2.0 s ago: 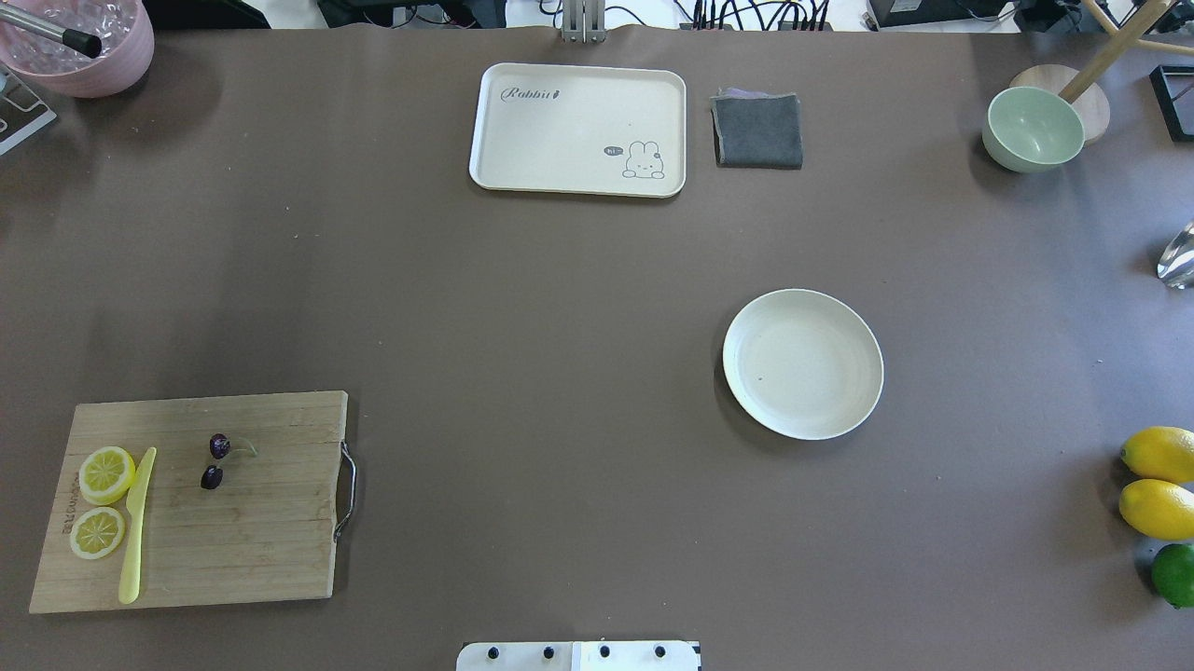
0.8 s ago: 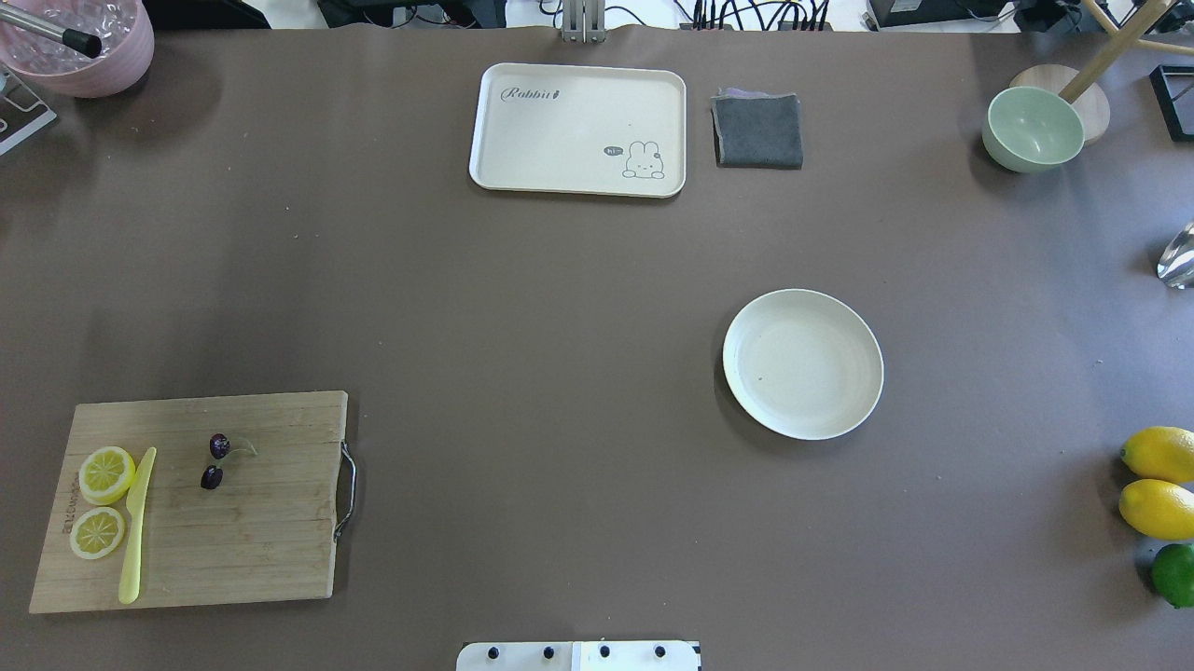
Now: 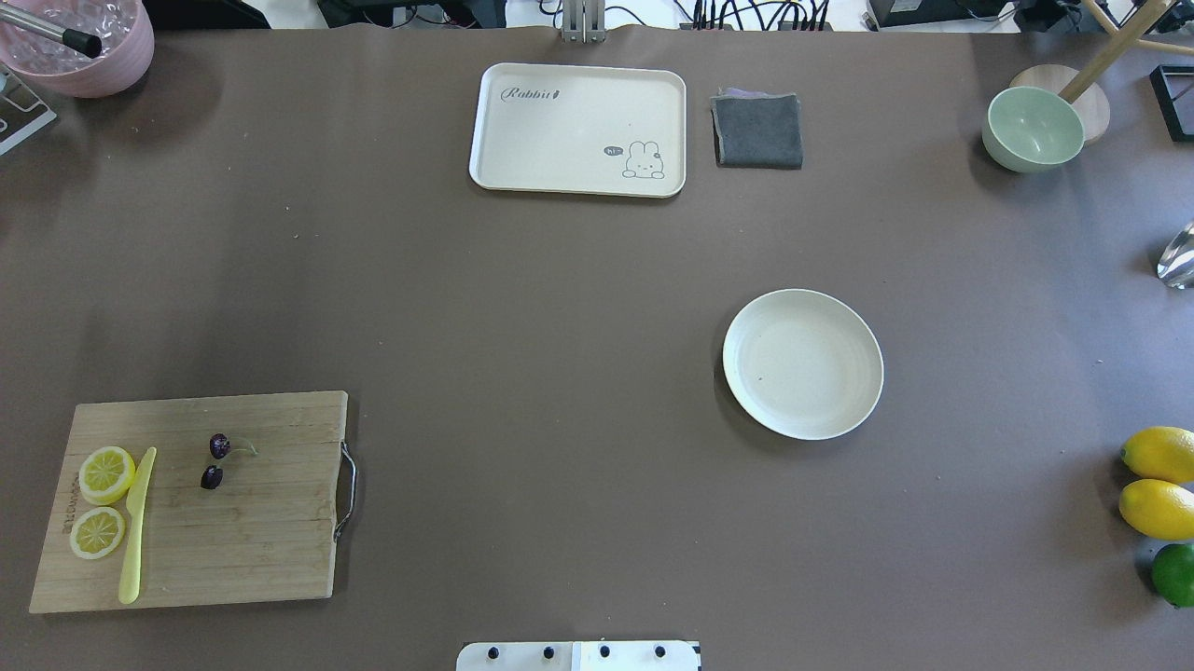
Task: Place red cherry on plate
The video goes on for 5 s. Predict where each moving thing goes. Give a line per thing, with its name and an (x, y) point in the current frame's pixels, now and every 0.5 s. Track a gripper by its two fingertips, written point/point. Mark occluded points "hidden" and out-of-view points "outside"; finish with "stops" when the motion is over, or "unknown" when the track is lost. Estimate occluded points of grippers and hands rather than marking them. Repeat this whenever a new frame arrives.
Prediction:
round cream plate: (802, 363) (802, 363) (802, 363) (802, 363) (802, 363) (802, 363) (802, 363) (795, 364) (784, 350) (709, 311) (660, 316)
robot's right gripper: outside outside outside (1086, 190)/(1152, 191) (938, 253)/(999, 255) (839, 317)/(897, 320) (834, 341)/(890, 343) (850, 350)/(865, 351) (855, 339)/(858, 339) (798, 299)/(802, 299) (668, 310)/(672, 310)

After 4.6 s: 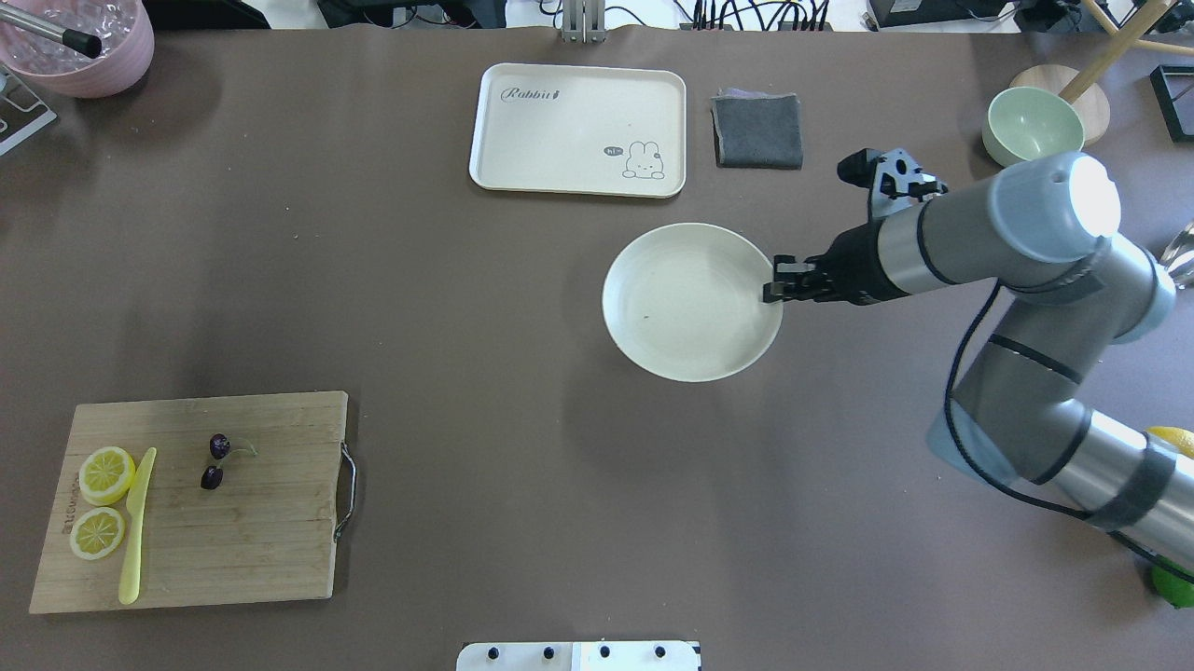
round cream plate: (692, 302) (651, 320) (609, 337) (568, 355) stops
robot's left gripper: outside outside outside outside (71, 148)/(127, 148) (154, 245)/(222, 248) (206, 362)/(276, 361) (160, 429)/(229, 431) (169, 441)/(227, 443) (184, 445)/(242, 448) (191, 447)/(245, 451)
robot's right gripper: (769, 294)/(773, 295) (655, 317)/(659, 318) (641, 342)/(644, 343) (627, 318)/(663, 322) (692, 227)/(753, 242) (783, 181)/(844, 194) (799, 173)/(860, 185) stops

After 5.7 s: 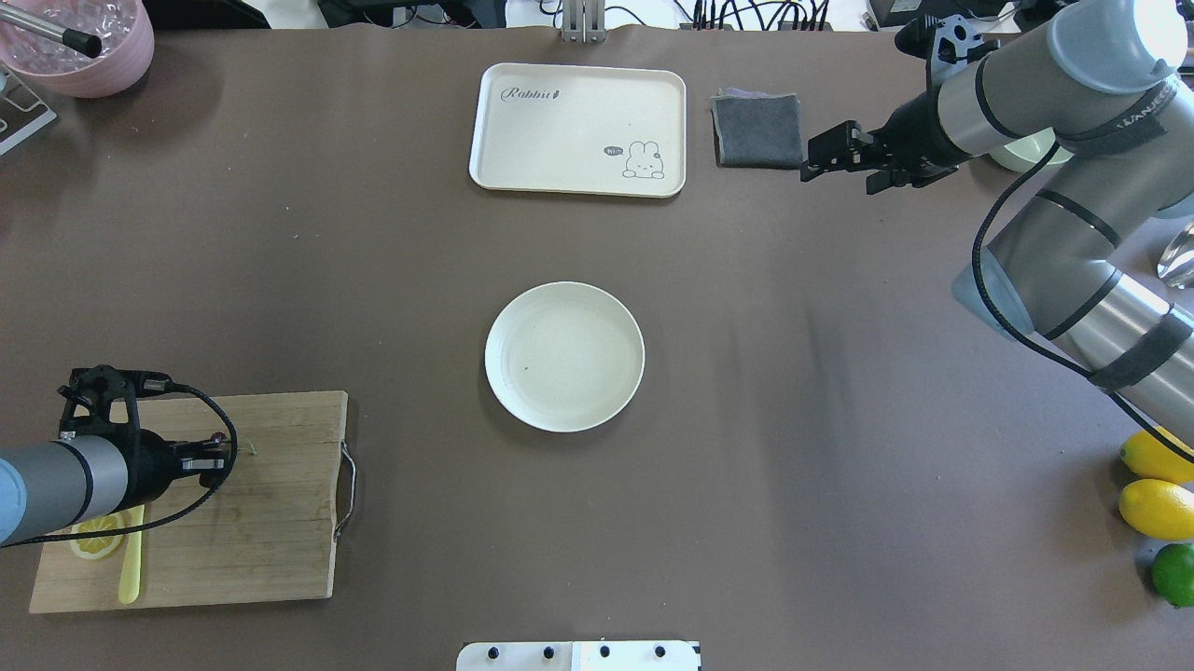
pair of dark red cherries: (216, 460) (217, 450) (249, 404) (391, 348) (523, 346) (569, 360) stops
robot's left gripper: (211, 448)/(239, 449) (220, 440)/(226, 440) (232, 393)/(238, 393) (382, 329)/(388, 329) (537, 337)/(543, 336) (564, 352)/(573, 350) (525, 331)/(585, 321) (440, 258)/(512, 254) (325, 194)/(400, 191) (122, 157)/(199, 163) outside
robot's right gripper: (806, 175)/(867, 186) (809, 176)/(870, 187) (812, 174)/(873, 186) (822, 173)/(883, 185) (826, 171)/(887, 183) (832, 172)/(893, 185) (836, 171)/(897, 184) (872, 160)/(937, 175) (1013, 142)/(1087, 140) outside outside

